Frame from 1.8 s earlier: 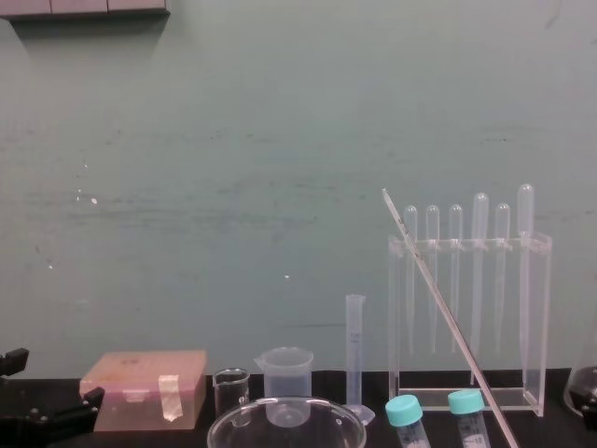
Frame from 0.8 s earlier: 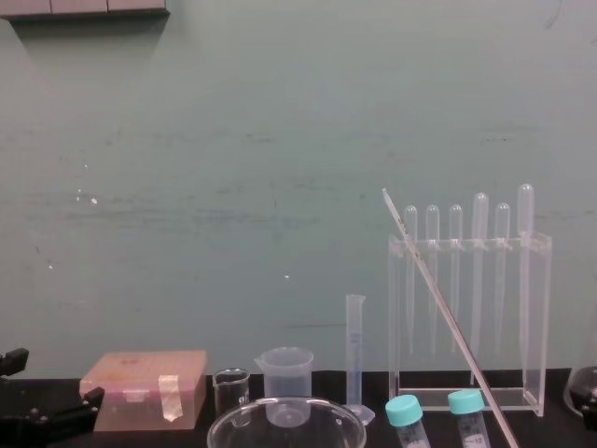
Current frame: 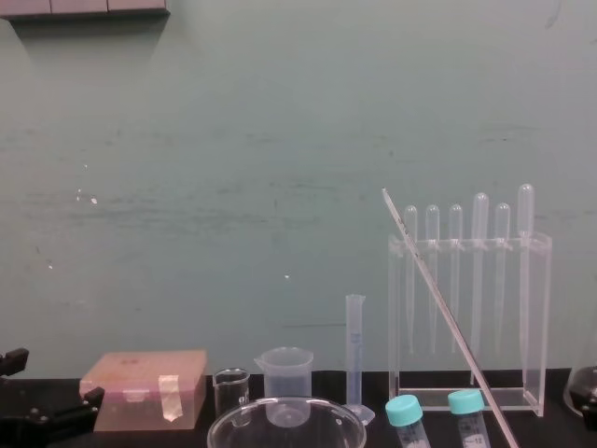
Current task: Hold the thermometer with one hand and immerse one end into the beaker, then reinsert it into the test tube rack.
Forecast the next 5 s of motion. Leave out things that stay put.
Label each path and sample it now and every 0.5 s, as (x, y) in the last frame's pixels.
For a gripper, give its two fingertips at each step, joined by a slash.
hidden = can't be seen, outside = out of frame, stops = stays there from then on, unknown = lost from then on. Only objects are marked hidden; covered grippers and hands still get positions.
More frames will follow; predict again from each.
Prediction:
glass thermometer: (459, 337) (459, 337) (459, 337) (459, 337) (459, 337) (459, 337) (459, 337) (460, 336) (465, 325) (489, 302) (510, 240)
right gripper: (586, 413)/(574, 396) (586, 371)/(570, 354) (471, 231)/(519, 224) (409, 234)/(465, 225) (373, 275)/(423, 258) (376, 276)/(424, 259) (386, 273)/(408, 262) (396, 269)/(404, 264) (404, 250)/(410, 247) (439, 210)/(446, 209) (476, 126)/(484, 126)

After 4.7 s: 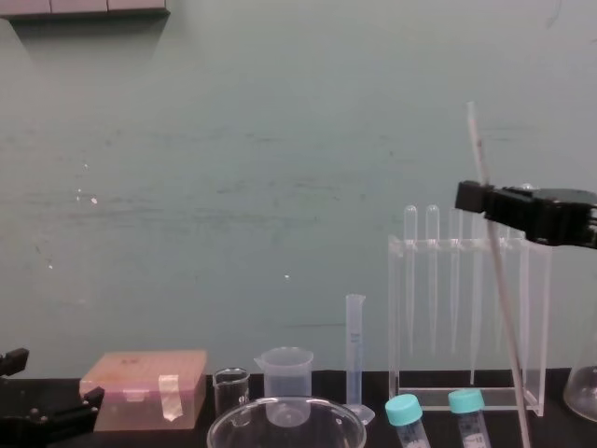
glass thermometer: (504, 293) (515, 204) (464, 105) (321, 144) (270, 218) (264, 275) (262, 292) (265, 297) (267, 300) stops
right gripper: (461, 195)/(468, 194) (486, 80)/(495, 81) outside (265, 0)/(272, 0) (236, 92)/(244, 93) (225, 179)/(233, 178) (222, 203)/(231, 202) (224, 209)/(232, 208) (226, 213)/(234, 212) (225, 217)/(233, 216) (224, 218)/(233, 217)

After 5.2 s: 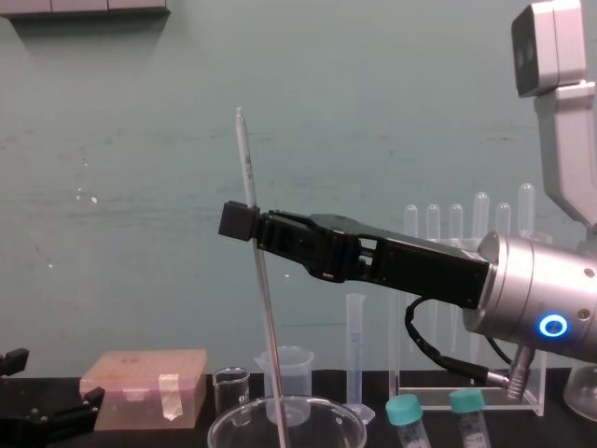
glass thermometer: (267, 303) (267, 301) (267, 302) (267, 302) (268, 302) (268, 302) (268, 302) (269, 302) (275, 253) (332, 128) (463, 84)
right gripper: (224, 218)/(232, 217) (225, 217)/(233, 216) (225, 217)/(234, 216) (225, 218)/(234, 217) (226, 218)/(234, 217) (226, 218)/(234, 217) (226, 218)/(235, 217) (227, 217)/(235, 216) (237, 140)/(245, 140) (252, 26)/(260, 28) outside

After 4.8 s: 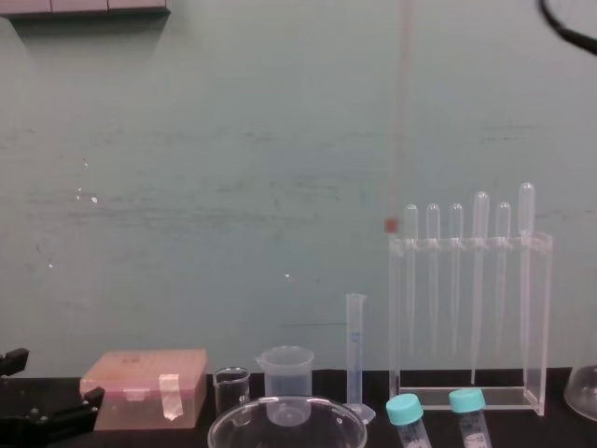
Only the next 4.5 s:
glass thermometer: (403, 47) (552, 140) (584, 185) (559, 220) (537, 254) (524, 285) (517, 305) (511, 308) (468, 331) (457, 337)
right gripper: outside (527, 0)/(535, 0) (550, 36)/(559, 38) (523, 91)/(531, 93) (498, 147)/(507, 147) (483, 190)/(492, 190) (474, 217)/(482, 215) (469, 221)/(480, 217) (458, 222)/(482, 212) (487, 215)/(535, 206)

